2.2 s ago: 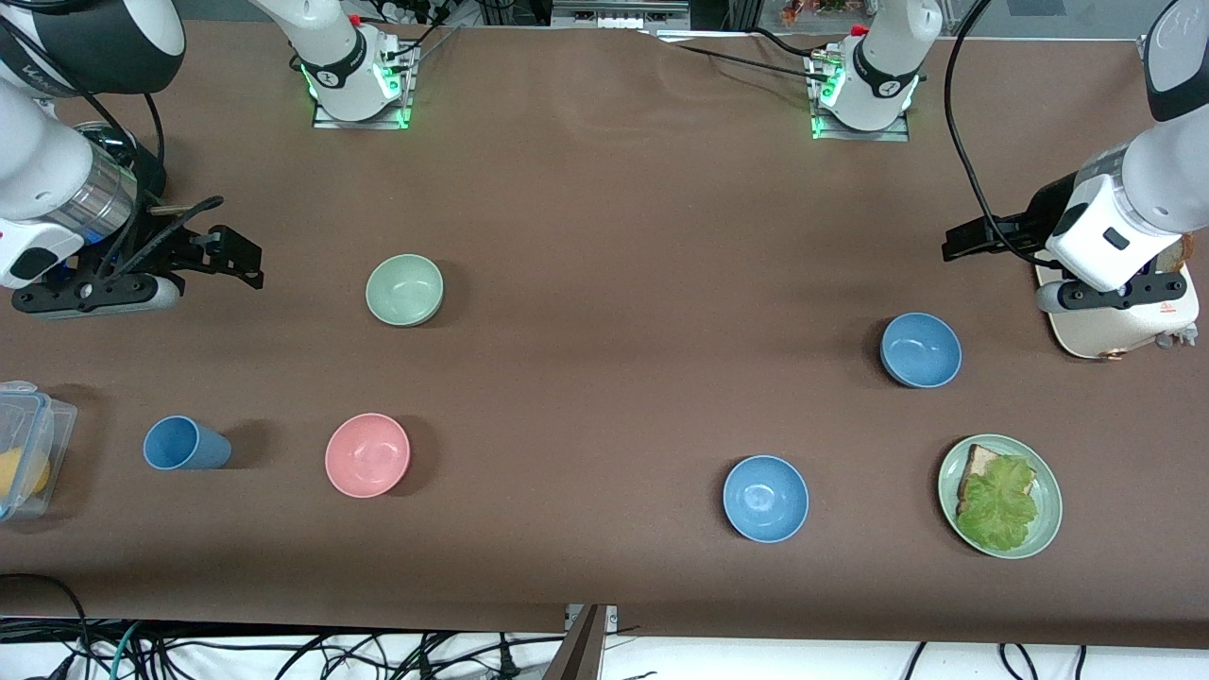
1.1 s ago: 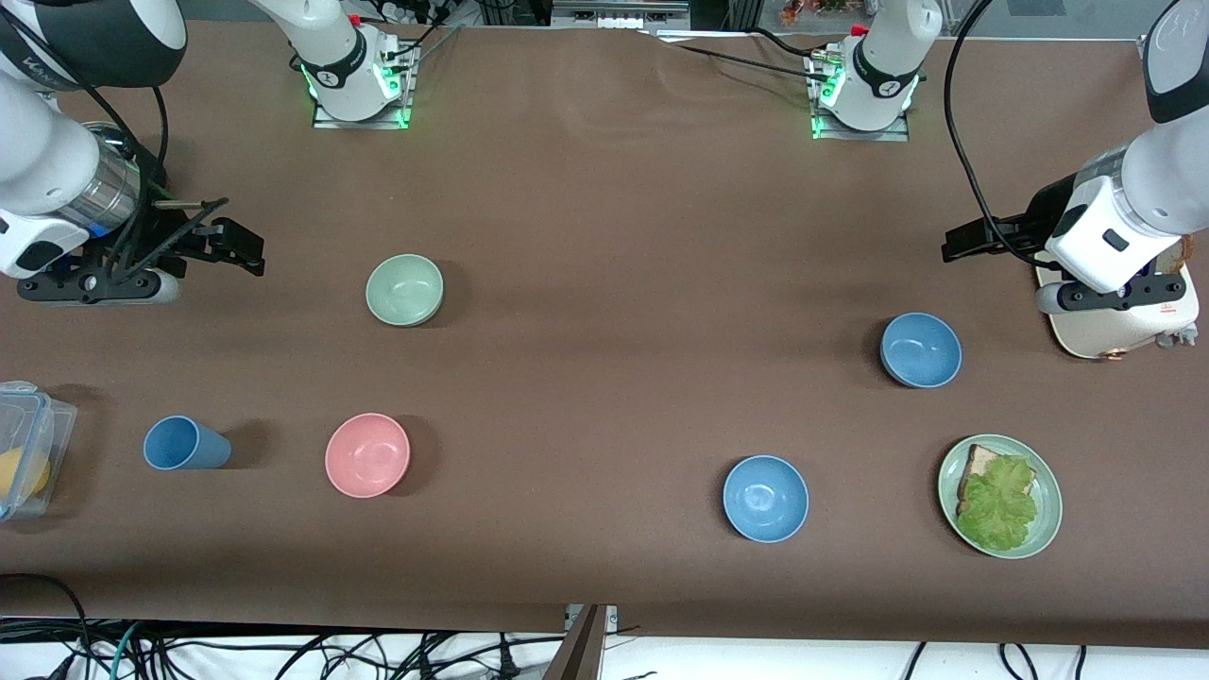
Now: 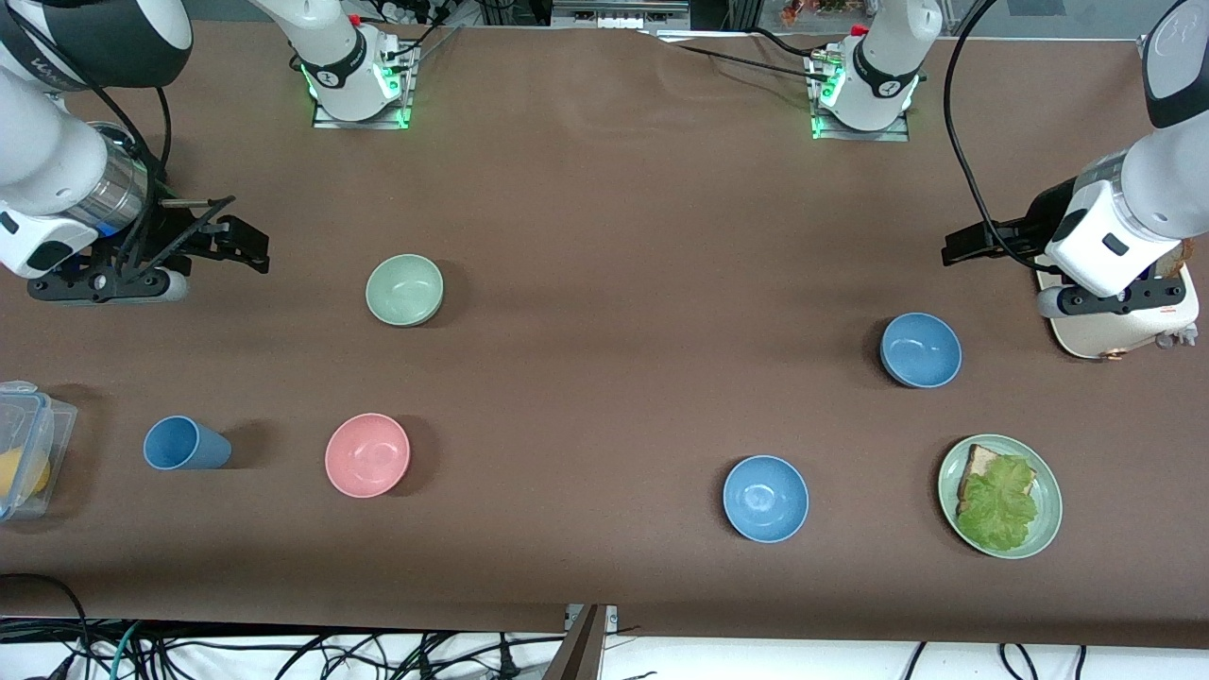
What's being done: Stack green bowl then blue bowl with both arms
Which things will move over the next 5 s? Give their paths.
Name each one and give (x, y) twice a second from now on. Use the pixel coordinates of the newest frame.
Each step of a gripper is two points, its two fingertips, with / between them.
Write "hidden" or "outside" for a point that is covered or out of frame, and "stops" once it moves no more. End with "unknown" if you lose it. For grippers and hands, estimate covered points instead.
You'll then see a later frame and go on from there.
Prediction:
green bowl: (404, 291) (404, 291) (404, 291) (404, 291) (404, 291) (409, 291) (418, 292) (483, 310) (589, 336) (624, 346) (623, 348)
robot's left gripper: (947, 257)/(1014, 251) (949, 258)/(1016, 252) (949, 258)/(1016, 252) (949, 259)/(1016, 252) (949, 259)/(1016, 253) (950, 258)/(1017, 253) (952, 259)/(1020, 257) (950, 259)/(1019, 257) (950, 259)/(1018, 258) (950, 260)/(1019, 258) (951, 293)/(1015, 289)
robot's right gripper: (192, 269)/(263, 267) (198, 264)/(268, 261) (218, 256)/(288, 251) (233, 257)/(300, 251) (294, 262)/(350, 258) (337, 278)/(384, 274) (369, 292)/(384, 292) (425, 307)/(428, 307) (571, 329)/(574, 329) (555, 349)/(583, 358) (319, 359)/(379, 372)

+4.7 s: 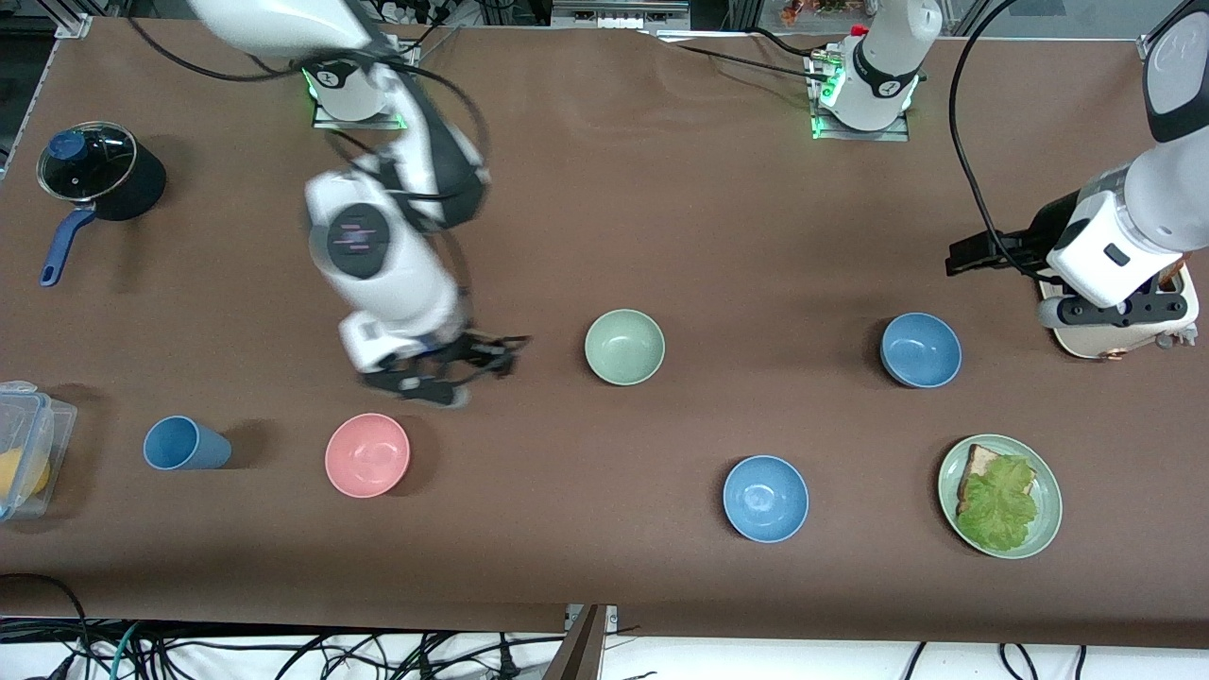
blue bowl: (920, 349) (920, 349) (920, 349) (920, 349) (919, 349) (886, 349) (792, 348) (697, 346) (629, 338) stops
robot's left gripper: (950, 267)/(1018, 265) (955, 327)/(1015, 322) (943, 358)/(995, 362) (930, 350)/(976, 357) (927, 352)/(965, 357) (943, 356)/(948, 356) (920, 379)/(922, 379) (755, 365)/(758, 365) (657, 336)/(660, 336) (659, 340)/(664, 340) (667, 350)/(707, 349)
robot's right gripper: (449, 360)/(499, 372) (257, 333)/(320, 347) (147, 243)/(216, 256) (149, 231)/(217, 243) (140, 237)/(209, 251) (82, 224)/(151, 243) stops

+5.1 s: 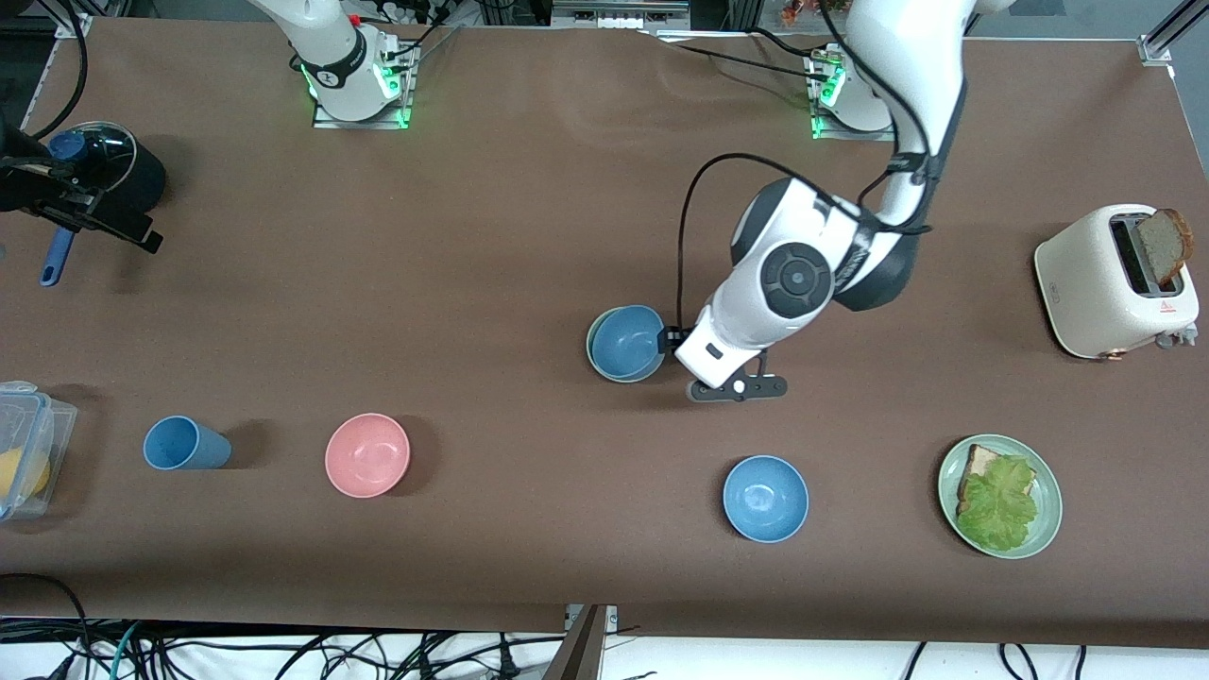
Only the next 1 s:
robot's left gripper: (671, 349)/(716, 347) (766, 346)/(829, 338) (944, 312)/(1011, 307)

